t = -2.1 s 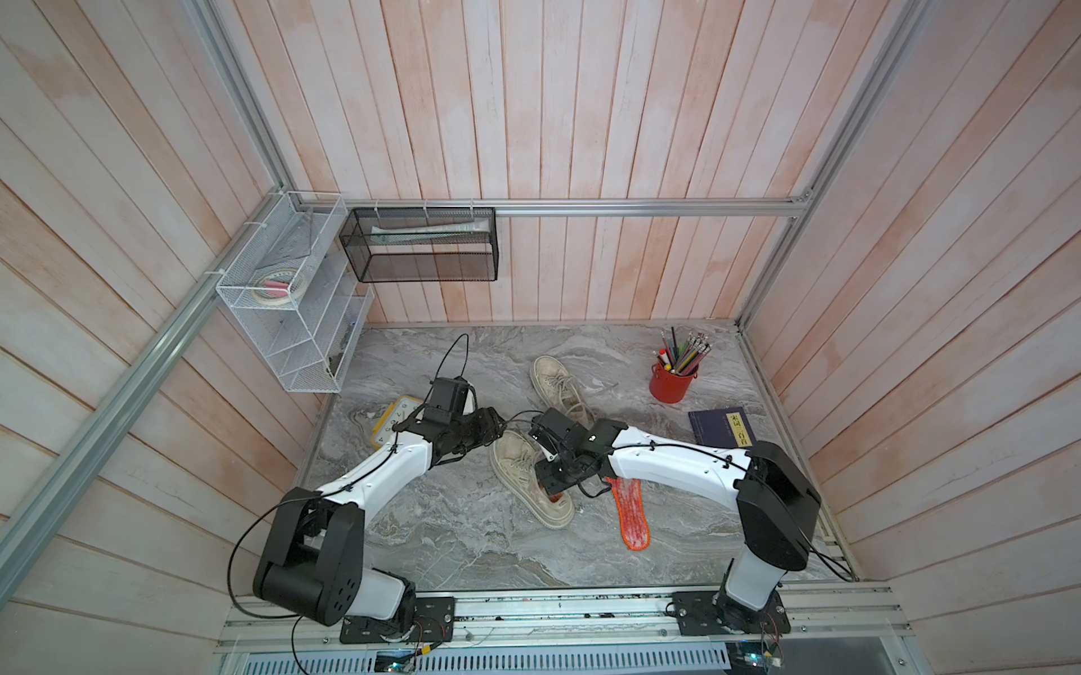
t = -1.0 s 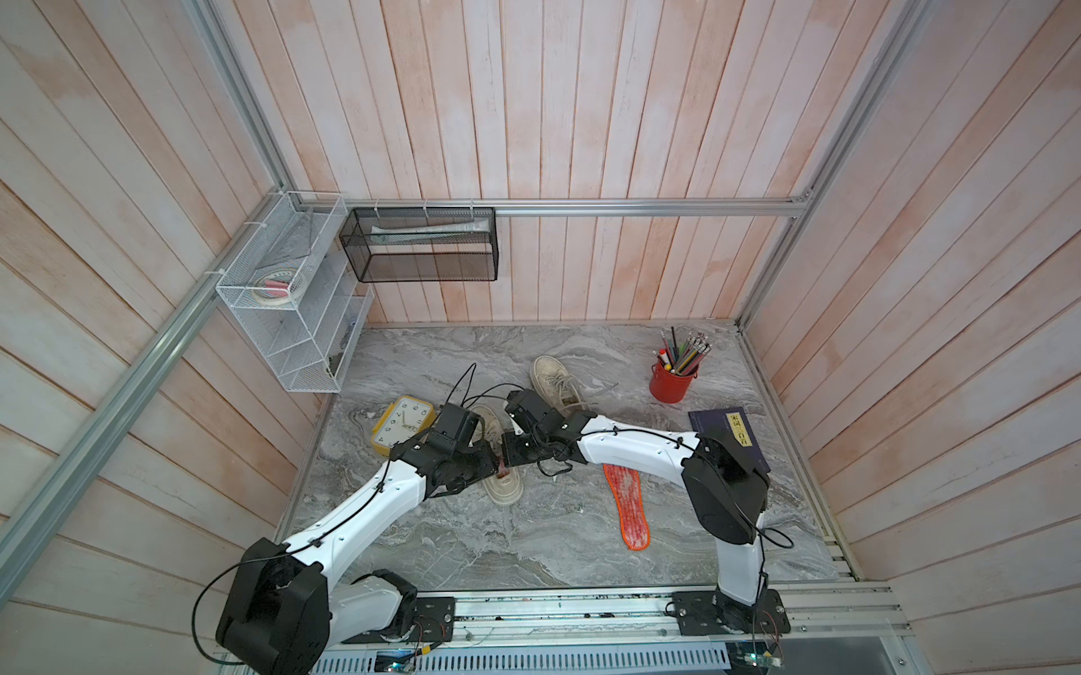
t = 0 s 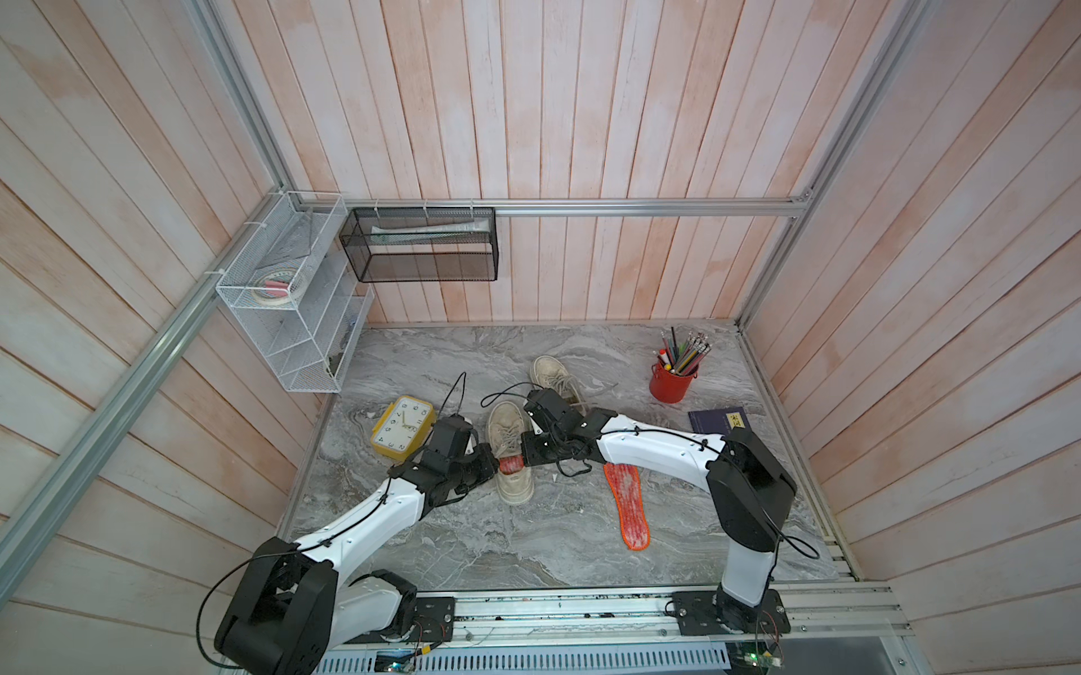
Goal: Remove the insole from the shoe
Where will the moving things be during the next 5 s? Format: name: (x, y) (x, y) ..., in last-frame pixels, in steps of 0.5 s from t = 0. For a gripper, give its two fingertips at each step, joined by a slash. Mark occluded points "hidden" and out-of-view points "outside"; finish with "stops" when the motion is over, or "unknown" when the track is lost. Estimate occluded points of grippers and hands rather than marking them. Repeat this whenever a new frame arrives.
robot's right gripper: (526, 452)/(527, 452) (517, 430)/(525, 430) (517, 461)/(519, 461) (509, 473)/(524, 470) (513, 472)/(513, 472) (510, 440)/(510, 440) (504, 470)/(508, 469) (503, 471)/(523, 466) (516, 468)/(517, 467) (509, 461)/(511, 461) (502, 457)/(504, 457)

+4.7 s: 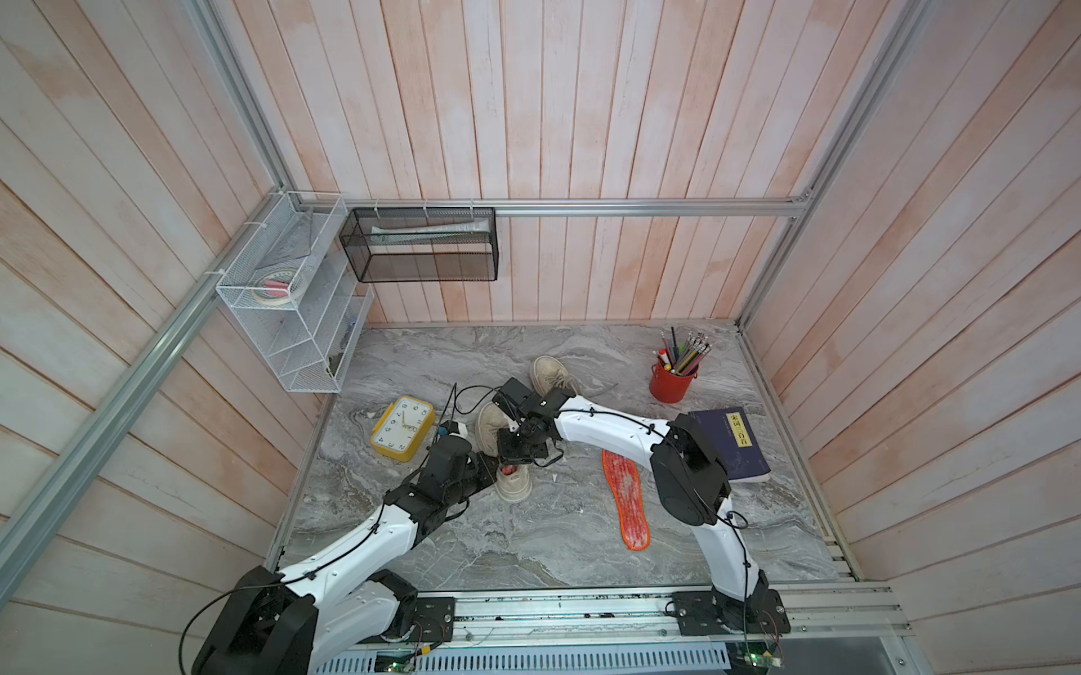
red-orange insole: (505, 459) (503, 454) (500, 449) (498, 443) (499, 438) (502, 435) (505, 432) (501, 436) stops
robot's left gripper: (492, 464)/(497, 461) (493, 486)/(519, 481) (491, 490)/(519, 490) (487, 480)/(520, 480) (490, 480)/(509, 480) (484, 488)/(504, 487) (487, 487)/(523, 489) (482, 471)/(523, 477) (483, 464)/(515, 469) (483, 465)/(514, 467) (489, 472)/(517, 473)
robot's right gripper: (505, 462)/(508, 462) (501, 456)/(503, 456) (495, 450)/(497, 451) (494, 449)/(496, 450) (494, 442)/(497, 443) (516, 436)/(518, 436) (503, 436)/(505, 437) (495, 446)/(497, 446) (495, 446)/(497, 446) (499, 440)/(501, 441) (501, 435)/(503, 436)

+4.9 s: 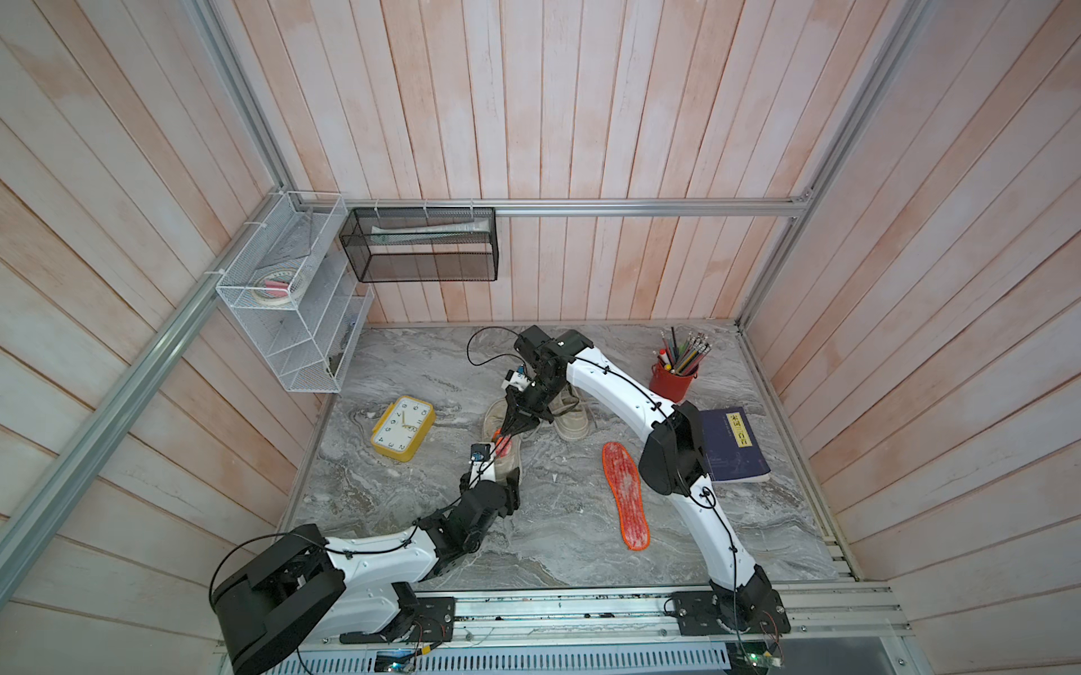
red-orange insole: (502, 442) (504, 439) (507, 437) (508, 438) (507, 437) (507, 440) (509, 444) (511, 447) (522, 451) (557, 466) (578, 475)
robot's left gripper: (488, 470)/(516, 471) (488, 478)/(523, 481) (495, 491)/(522, 490) (489, 469)/(506, 452) (472, 469)/(484, 443) (470, 469)/(483, 441) (474, 438)/(500, 415) (480, 416)/(505, 403) (483, 418)/(502, 408) (481, 414)/(499, 403) (474, 395)/(497, 379)
robot's right gripper: (501, 435)/(503, 436) (504, 438)/(506, 438) (495, 431)/(510, 434) (510, 410)/(532, 413) (526, 455)/(542, 475) (509, 447)/(517, 461) (517, 459)/(518, 460) (514, 459)/(515, 460) (528, 458)/(528, 459) (578, 483)/(579, 484) (586, 461)/(586, 462)

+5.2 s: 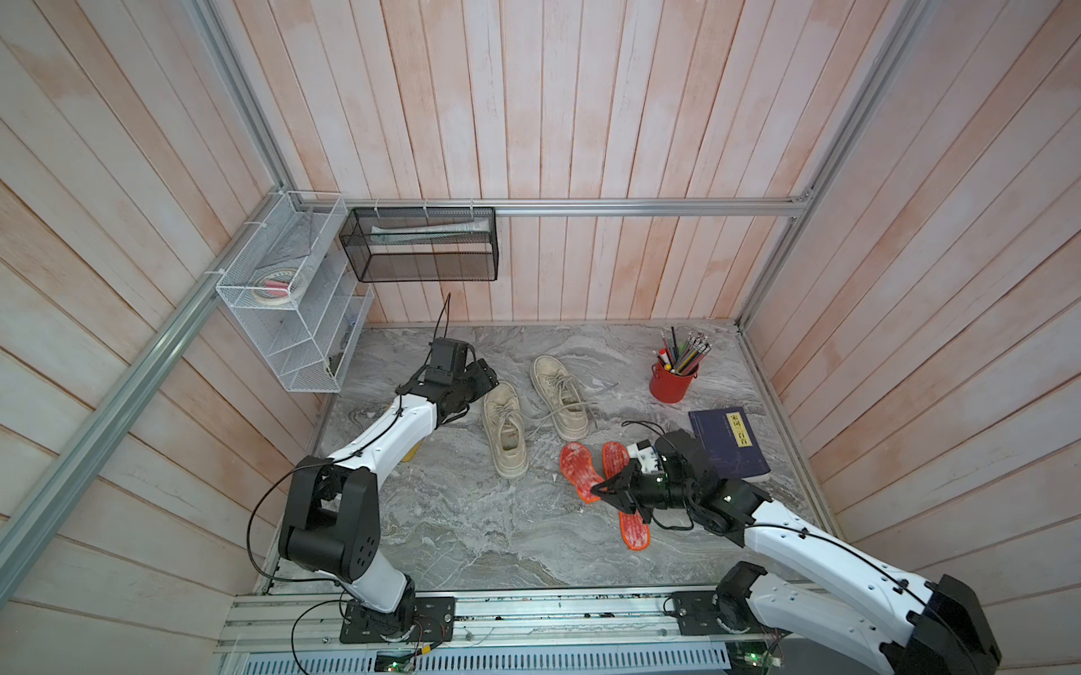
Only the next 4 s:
red-orange insole: (581, 476) (588, 504) (589, 508) (587, 508) (596, 508) stops
robot's left gripper: (471, 391)/(495, 374) (468, 391)/(492, 373) (452, 405)/(476, 385) (433, 420)/(458, 399) (430, 422)/(455, 401) (429, 423)/(455, 402) (416, 427)/(446, 405) (376, 429)/(418, 415) (397, 415)/(437, 411)
robot's right gripper: (593, 491)/(593, 492) (604, 542)/(620, 560) (579, 510)/(606, 509) (575, 522)/(602, 511) (589, 515)/(608, 512) (590, 507)/(610, 506) (577, 481)/(618, 483) (698, 409)/(738, 425) (690, 414)/(730, 420)

